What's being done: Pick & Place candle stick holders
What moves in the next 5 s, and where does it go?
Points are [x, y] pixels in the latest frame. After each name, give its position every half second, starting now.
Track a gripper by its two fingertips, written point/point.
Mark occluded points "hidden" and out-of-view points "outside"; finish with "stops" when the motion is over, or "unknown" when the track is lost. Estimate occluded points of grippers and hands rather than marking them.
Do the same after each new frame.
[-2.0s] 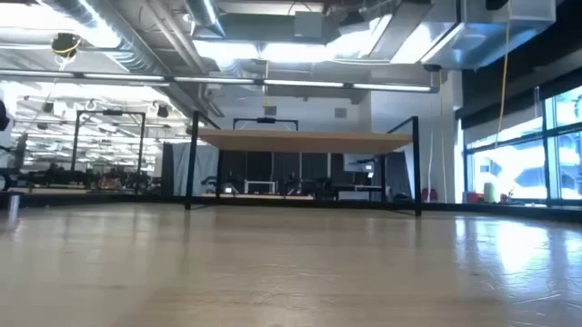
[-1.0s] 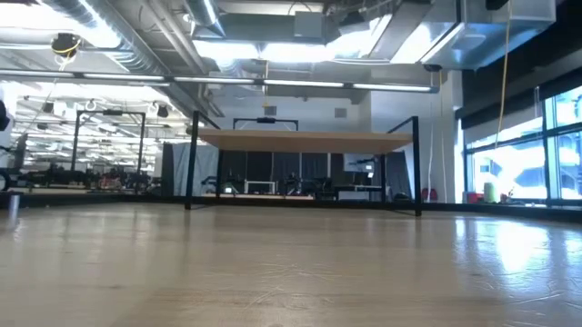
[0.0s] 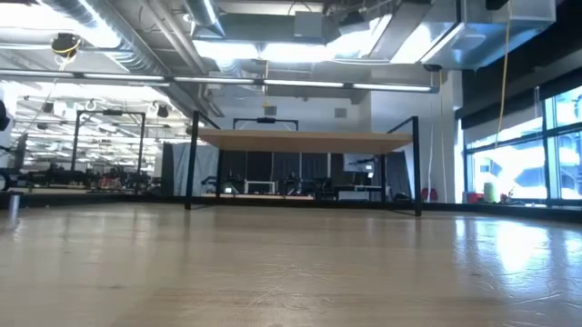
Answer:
robot's left gripper: outside outside outside outside outside [130, 22]/[130, 22] outside outside [9, 83]/outside outside outside/[9, 84]
robot's right gripper: outside outside outside outside outside outside outside [429, 1]/[429, 5] outside/[428, 10] [424, 1]/[425, 18] [418, 8]/[420, 27]

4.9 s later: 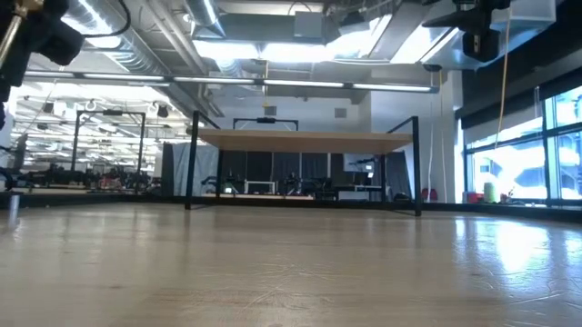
robot's left gripper: outside/[11, 88] outside/[4, 78] outside/[4, 76] [53, 70]/[50, 55] outside outside outside outside outside outside outside
robot's right gripper: [419, 6]/[421, 26] [418, 8]/[420, 28] [417, 10]/[419, 29] [415, 10]/[417, 29] [414, 8]/[416, 27] [416, 9]/[418, 28] [405, 23]/[409, 41] [322, 5]/[323, 26] [191, 12]/[197, 34] outside/[104, 25] [14, 12]/[37, 43]

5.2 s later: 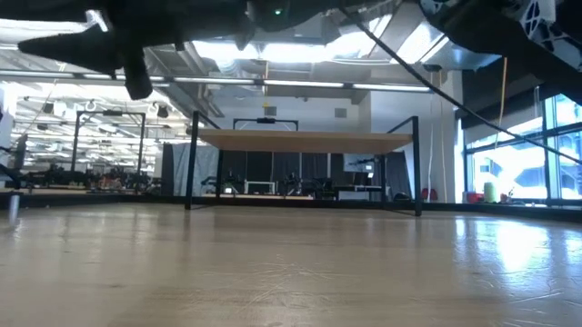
gold candlestick holder: hidden hidden hidden hidden hidden hidden hidden hidden [24, 166] [100, 67] [190, 26]
robot's left gripper: outside [129, 2]/outside [30, 15]/outside outside outside outside outside outside outside [62, 42]/[63, 40] [183, 27]/[183, 24]
robot's right gripper: outside/[15, 44] outside/[18, 61] outside/[40, 104] [24, 65]/[59, 97] [101, 75]/[125, 103] [103, 75]/[128, 103] [97, 72]/[124, 100] [101, 77]/[128, 104] [126, 97]/[150, 121] [186, 17]/[200, 39] outside

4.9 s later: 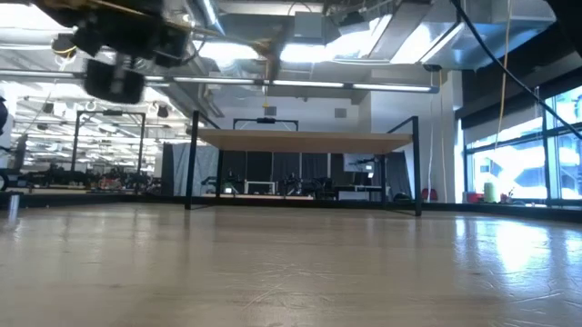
gold candlestick holder: [182, 26] [220, 24] [246, 1] [246, 1] [247, 0] [247, 1] hidden hidden hidden hidden hidden
robot's left gripper: [162, 21]/[162, 19] [210, 19]/[211, 17] outside outside outside [251, 12]/outside [252, 61]/[256, 35] [215, 64]/[221, 41] [203, 56]/[210, 32] [193, 63]/[202, 41] [192, 65]/[201, 43]
robot's right gripper: outside outside/[246, 10] outside/[248, 17] [257, 13]/[259, 22] [263, 19]/[263, 20] [266, 20]/[266, 22] outside outside outside outside outside

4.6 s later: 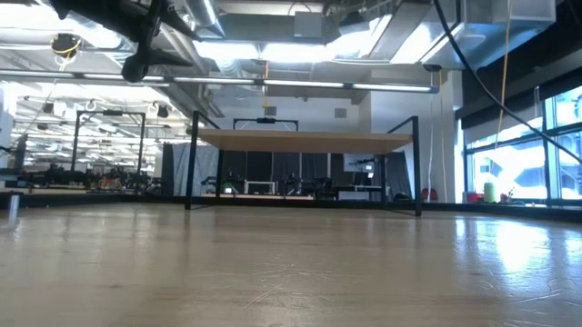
gold candlestick holder: hidden hidden [302, 5] [318, 4] [335, 2] [335, 2] [335, 2] [327, 7] [311, 30] [294, 52] [275, 68]
robot's left gripper: [193, 64]/[201, 42] [192, 65]/[201, 43] [191, 67]/[200, 45] [207, 54]/[213, 30] [276, 20]/outside outside outside outside [295, 22]/[295, 21] [289, 39]/[289, 38] [275, 58]/[276, 57]
robot's right gripper: outside outside [230, 11]/[231, 13] outside outside outside outside outside outside outside outside

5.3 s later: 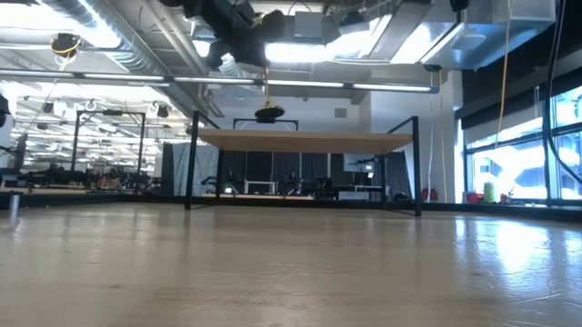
gold candlestick holder: [266, 77] [257, 84] [251, 89] [248, 91] [247, 94] stops
robot's left gripper: [267, 64]/[268, 64] [263, 83]/[263, 83] [252, 88]/[253, 88] [250, 90]/[250, 90] [248, 94]/[249, 94] [250, 96]/[251, 96] [246, 103]/[249, 103] [234, 91]/[244, 90] [231, 87]/[246, 84] [260, 81]/[273, 68] [281, 39]/[290, 12]

